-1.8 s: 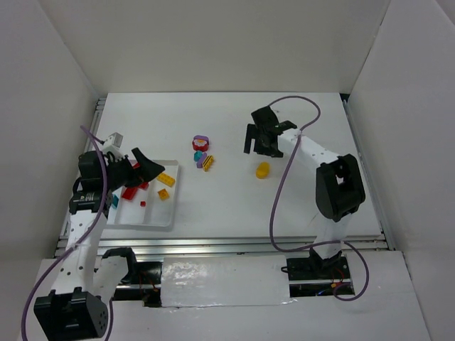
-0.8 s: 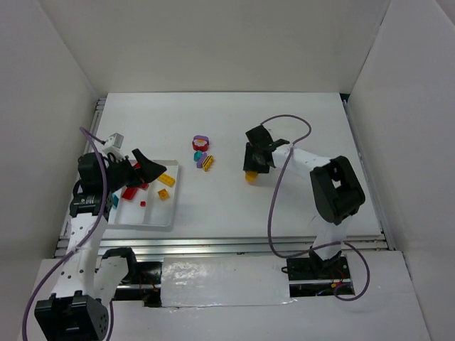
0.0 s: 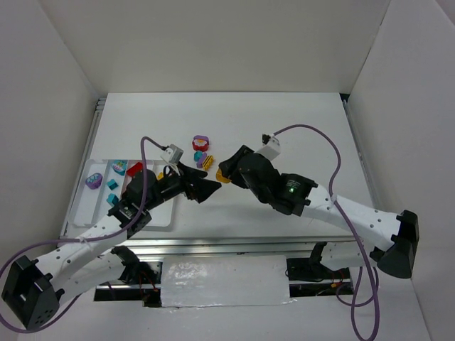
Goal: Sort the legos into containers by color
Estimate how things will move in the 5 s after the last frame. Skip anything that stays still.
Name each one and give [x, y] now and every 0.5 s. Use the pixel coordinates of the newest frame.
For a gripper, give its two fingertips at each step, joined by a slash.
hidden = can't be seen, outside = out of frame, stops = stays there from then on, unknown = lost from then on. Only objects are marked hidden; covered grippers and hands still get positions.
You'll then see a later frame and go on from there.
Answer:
rounded yellow brick: [224, 175] [220, 178] [218, 176] hidden hidden [151, 195] [162, 210] stops
robot's left gripper: [207, 173]/[220, 183] [216, 172]/[223, 178] [213, 174]/[219, 177] [143, 190]/[151, 185] [140, 199]/[147, 193] [142, 198]/[151, 193] [142, 206]/[162, 195] [142, 181]/[165, 175] [145, 184]/[168, 182] stops
robot's right gripper: [222, 164]/[232, 169] [218, 167]/[228, 172] [210, 161]/[231, 172] [234, 162]/[253, 174] [230, 165]/[250, 175] [226, 167]/[247, 177] [225, 168]/[245, 176] [200, 151]/[222, 158] [202, 157]/[222, 160] [201, 159]/[215, 161] [199, 163]/[216, 166]

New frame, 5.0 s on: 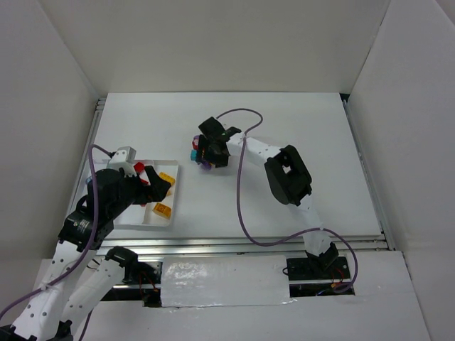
yellow brick with black stripes: [211, 163] hidden hidden [214, 159] [224, 175] [198, 190] [194, 188] [197, 181] [198, 190] [202, 205] [203, 206]
long purple brick: [205, 163] hidden [205, 161] [208, 161] [217, 176] hidden hidden hidden hidden [194, 206] [192, 205]
robot's left gripper: [147, 184]/[170, 183] [148, 184]/[170, 183] [149, 184]/[171, 184] [151, 184]/[173, 184] [152, 185]/[173, 185] [181, 195]/[192, 195] [189, 190]/[195, 192] [194, 184]/[198, 185] [189, 179]/[195, 181] [193, 203]/[193, 212] [197, 202]/[197, 210]
robot's right gripper: [199, 163]/[216, 166] [204, 166]/[218, 167] [211, 171]/[228, 166] [205, 166]/[216, 154] [217, 178]/[225, 171] [189, 208]/[198, 200] [191, 197]/[202, 190] [189, 193]/[207, 184] [195, 203]/[210, 185] [208, 213]/[209, 194] [202, 220]/[200, 205]

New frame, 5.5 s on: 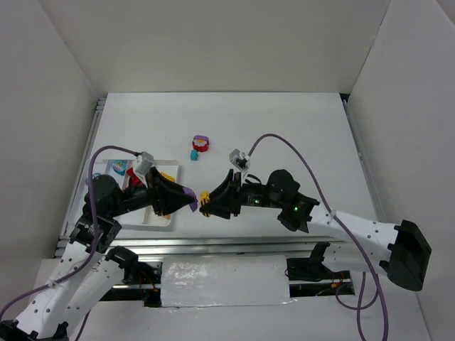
yellow brick with black stripes: [205, 203] [211, 193] [208, 197] [201, 197] [200, 198] hidden hidden [171, 171] stops
long purple brick: [191, 199] [130, 180] hidden [90, 193] [90, 193] hidden hidden hidden hidden hidden hidden
small teal brick: [194, 155] [194, 155] [194, 155] [194, 155] [194, 155] hidden hidden [194, 155] [194, 155] [198, 157] [192, 167]
robot's left gripper: [191, 191]/[194, 197] [124, 175]/[132, 168] [78, 188]/[82, 179] [81, 199]/[84, 188] [79, 192]/[87, 169] [105, 171]/[126, 159] [109, 176]/[131, 165] stops
robot's right gripper: [200, 207]/[201, 200] [204, 194]/[210, 190] [202, 199]/[207, 195] [195, 199]/[200, 195] [189, 196]/[195, 192] [165, 178]/[173, 175] [156, 176]/[176, 167] [179, 148]/[200, 145] [189, 144]/[205, 144] [193, 155]/[203, 156] [197, 164]/[203, 164]

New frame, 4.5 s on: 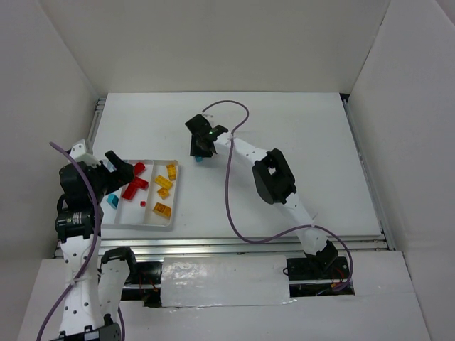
small teal brick: [198, 157] [192, 167] [189, 168] [193, 168] [201, 163] [208, 158] [208, 160] [208, 158] hidden hidden hidden
robot's left gripper: [108, 176]/[131, 165] [113, 174]/[135, 165] [154, 165]/[169, 176] [152, 141]/[167, 162] [195, 146]/[207, 172] [203, 147]/[217, 171] [204, 149]/[216, 173] [208, 155]/[213, 166] [150, 148]/[161, 147] [97, 190]/[103, 181] [99, 199]/[107, 184]
robot's right gripper: [194, 155]/[202, 156] [196, 167]/[202, 167] [184, 162]/[188, 164] [189, 158]/[190, 161] [197, 148]/[199, 152] [204, 151]/[206, 154] [205, 154]/[206, 157] [204, 155]/[206, 158] [222, 144]/[231, 157] [229, 147]/[242, 155] [230, 151]/[244, 159]

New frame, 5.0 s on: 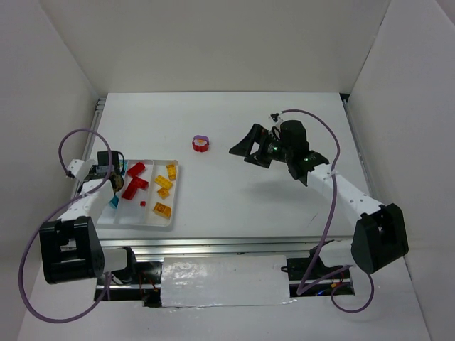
robot's left gripper: [99, 198]/[106, 185] [102, 196]/[114, 175] [123, 170]/[141, 155] [134, 170]/[152, 158] [140, 166]/[157, 156] [144, 165]/[161, 156] [146, 165]/[162, 156] [148, 163]/[164, 155] [149, 164]/[166, 155] [170, 134]/[190, 125] [193, 127]/[211, 118]
robot's right gripper: [230, 151]/[244, 158] [215, 139]/[234, 145] [205, 141]/[225, 144] [194, 146]/[214, 149] [188, 144]/[208, 146] [201, 145]/[211, 147] [208, 156]/[227, 151] [204, 144]/[219, 132] [205, 152]/[218, 139] [223, 105]/[247, 98] [252, 125]/[277, 125]

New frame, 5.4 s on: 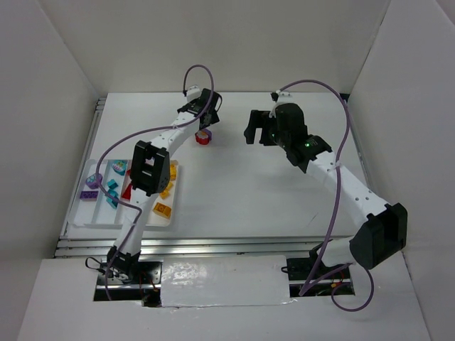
red flower brick: [203, 138] [202, 139] [201, 144] [216, 153] [217, 169] [221, 171] [226, 166] [216, 182] [190, 174] [164, 167] [148, 163]
rounded purple brick: [205, 133] hidden hidden [223, 152] hidden hidden [226, 177] [229, 194] [224, 194] [219, 193] [216, 193]
robot's left gripper: [190, 128]/[209, 121] [189, 141]/[207, 135] [193, 142]/[208, 138] [212, 152]/[226, 161] [219, 167]/[228, 184] [215, 169]/[226, 191] [204, 157]/[221, 171] [220, 190]/[224, 207] [221, 195]/[223, 203] [178, 155]/[186, 156] [135, 190]/[144, 184]
robot's right gripper: [246, 132]/[269, 132] [243, 134]/[266, 133] [241, 136]/[263, 136] [248, 136]/[263, 146] [218, 174]/[231, 176] [215, 184]/[220, 184] [227, 173]/[228, 170] [226, 198]/[223, 190] [226, 203]/[223, 196] [215, 190]/[215, 184] [214, 180]/[218, 176]

